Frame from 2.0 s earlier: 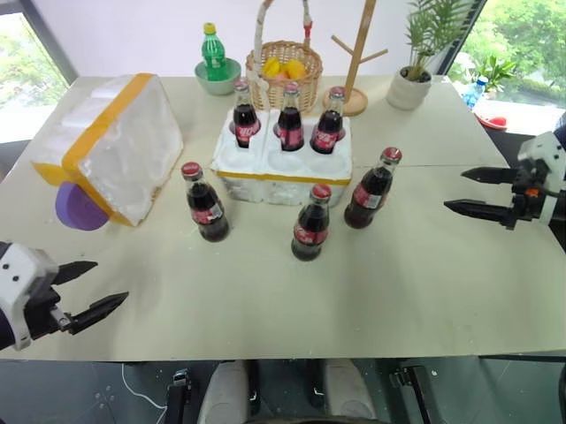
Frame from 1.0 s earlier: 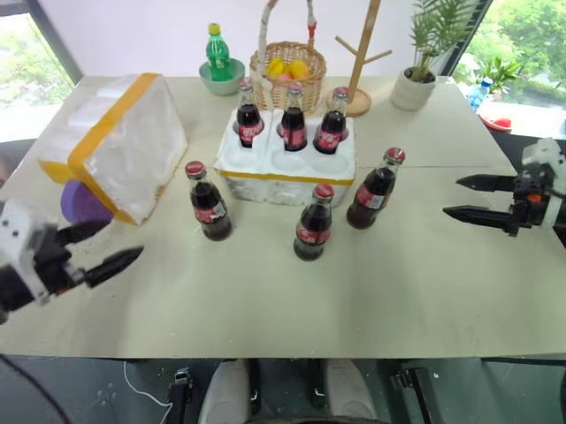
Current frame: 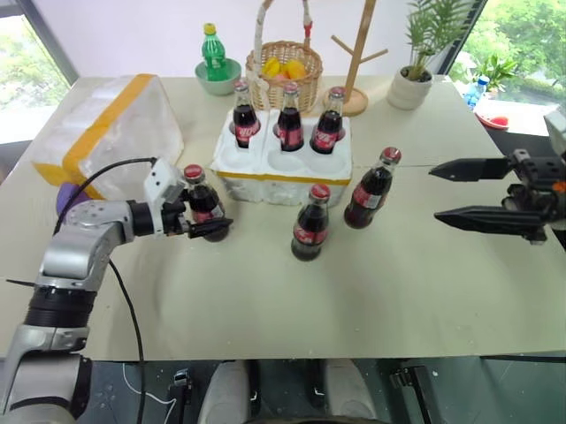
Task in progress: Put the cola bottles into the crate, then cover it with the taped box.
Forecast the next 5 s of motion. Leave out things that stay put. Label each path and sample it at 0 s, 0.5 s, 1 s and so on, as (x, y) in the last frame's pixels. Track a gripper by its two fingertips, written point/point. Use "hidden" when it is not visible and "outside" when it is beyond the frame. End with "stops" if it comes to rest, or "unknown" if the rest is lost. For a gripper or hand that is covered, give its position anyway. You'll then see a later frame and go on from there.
glass cola bottle: (207, 206) (210, 187) (233, 106) (238, 132) (239, 142) stops
glass cola bottle: (311, 225) (311, 225) (311, 225) (311, 225) (311, 225) (311, 225) (311, 225) (306, 203) (286, 121) (282, 143) (290, 147)
left gripper: (211, 194)/(233, 221) (219, 177)/(240, 205) (242, 102)/(264, 123) (245, 127)/(263, 148) (233, 122)/(248, 149) (216, 156)/(220, 195) (220, 194)/(223, 236) (216, 187)/(223, 229) (213, 179)/(222, 219) (214, 176)/(223, 218) (226, 177)/(234, 218)
right gripper: (428, 172)/(433, 215) (429, 158)/(428, 199) (432, 172)/(425, 211) (429, 175)/(421, 213) (411, 189)/(399, 229) (365, 216)/(347, 250) (326, 221)/(304, 244) (302, 197)/(282, 211) (281, 118)/(260, 133) (281, 133)/(256, 152) (318, 141)/(288, 162)

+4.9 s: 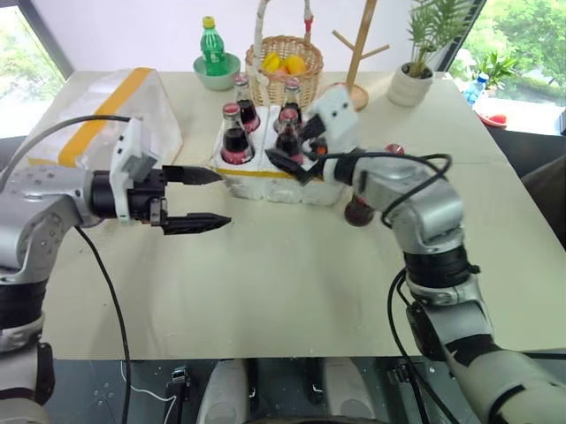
glass cola bottle: (371, 191) (371, 191) (374, 188) (391, 169) (407, 151) (368, 117) (337, 143) (334, 149) stops
white foam box with yellow tape: (111, 148) (111, 148) (111, 148) (111, 148) (111, 148) (111, 148) (111, 148) (111, 148) (111, 148) (116, 142) (122, 77)
left gripper: (224, 178)/(232, 219) (233, 174)/(239, 215) (239, 168)/(244, 210) (235, 166)/(240, 208) (230, 164)/(237, 206) (228, 162)/(236, 203) (162, 158)/(185, 195) (90, 165)/(126, 193) (80, 194)/(110, 219) (90, 195)/(104, 211) (88, 150)/(96, 160)
right gripper: (294, 132)/(264, 151) (381, 166)/(354, 190) (430, 197)/(403, 218) (414, 169)/(390, 187) (398, 141)/(377, 156) (354, 111)/(334, 125) (352, 121)/(320, 146) (384, 113)/(368, 149) (388, 115)/(397, 174) (387, 123)/(394, 182) (392, 140)/(391, 190)

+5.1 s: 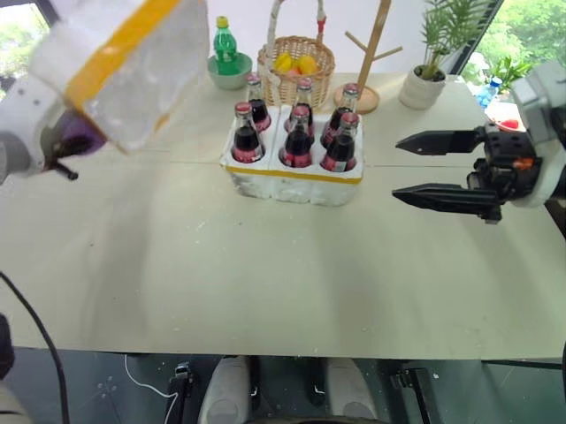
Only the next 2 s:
white foam box with yellow tape: (124, 55) (263, 18) (300, 75) (297, 108) (294, 117)
left gripper: (86, 135)/(93, 144) (171, 40)/(177, 52) (203, 53)/(205, 67) (188, 79)/(194, 115) (161, 93)/(176, 140)
right gripper: (394, 146)/(391, 193) (401, 137)/(391, 180) (412, 139)/(397, 181) (416, 141)/(401, 182) (420, 145)/(405, 185)

